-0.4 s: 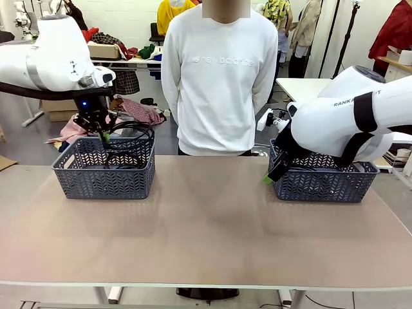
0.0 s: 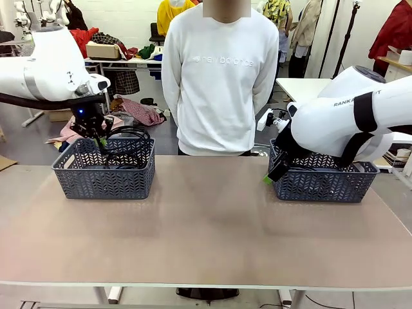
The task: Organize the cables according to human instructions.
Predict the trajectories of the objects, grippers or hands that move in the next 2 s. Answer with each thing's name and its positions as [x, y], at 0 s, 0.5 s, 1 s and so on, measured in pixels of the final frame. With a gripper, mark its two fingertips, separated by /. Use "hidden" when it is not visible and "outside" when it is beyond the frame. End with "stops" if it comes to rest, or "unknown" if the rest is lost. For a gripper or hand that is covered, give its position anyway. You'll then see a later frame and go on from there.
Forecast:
coiled black cable: [126, 142] [125, 154] [125, 162] stops
robot's left gripper: [104, 145]/[100, 145] [104, 149]/[101, 150] [108, 146]/[98, 148] [112, 143]/[91, 147] [115, 143]/[89, 149]

